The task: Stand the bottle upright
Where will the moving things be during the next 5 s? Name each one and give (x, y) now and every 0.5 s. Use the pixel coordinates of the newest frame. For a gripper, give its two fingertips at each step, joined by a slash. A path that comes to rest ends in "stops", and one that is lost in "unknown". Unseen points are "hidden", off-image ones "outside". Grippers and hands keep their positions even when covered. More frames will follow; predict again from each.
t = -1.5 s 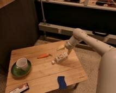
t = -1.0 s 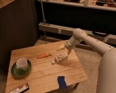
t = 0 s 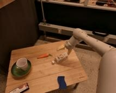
robot's right gripper: (57, 51)/(67, 54) (57, 51)/(67, 54) (57, 51)/(67, 54) (57, 51)/(67, 54) (57, 51)/(67, 53) (61, 56)/(67, 52) (61, 56)/(67, 52) (61, 61)/(66, 50) (61, 61)/(65, 50) (61, 62)/(60, 48) (61, 61)/(58, 47)

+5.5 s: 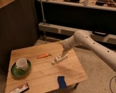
robot's right gripper: (61, 56)/(55, 43) (59, 58)/(52, 47) (58, 60)/(50, 50) (58, 62)/(52, 52) (59, 64)/(53, 55) (59, 65)/(54, 55) (59, 65)/(54, 55) (59, 64)/(54, 55) (58, 64)/(53, 55) (56, 65)/(51, 56) (54, 64)/(50, 59)

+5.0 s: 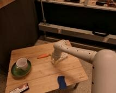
clear plastic bottle with white cap: (60, 58) (60, 58) (60, 58) (60, 58) (60, 58) (60, 58) (61, 58) (61, 57) (62, 55) (62, 54) (61, 54)
robot's right gripper: (54, 64)/(50, 59) (54, 65)/(50, 59) (54, 65)/(50, 59) (54, 65)/(50, 60) (54, 65)/(50, 60) (53, 64)/(51, 61) (54, 64)/(51, 61) (54, 61)/(52, 58) (55, 59)/(53, 55) (56, 57)/(54, 53) (57, 55)/(55, 50)

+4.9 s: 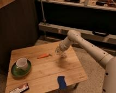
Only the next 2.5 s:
clear plastic bottle with white cap: (61, 54) (61, 54) (61, 53) (61, 54) (61, 55) (60, 57)
robot's right gripper: (57, 55)/(55, 51) (58, 54)/(56, 49) (59, 52)/(58, 47) (59, 52)/(57, 48) (59, 53)/(57, 49) (59, 56)/(56, 50)

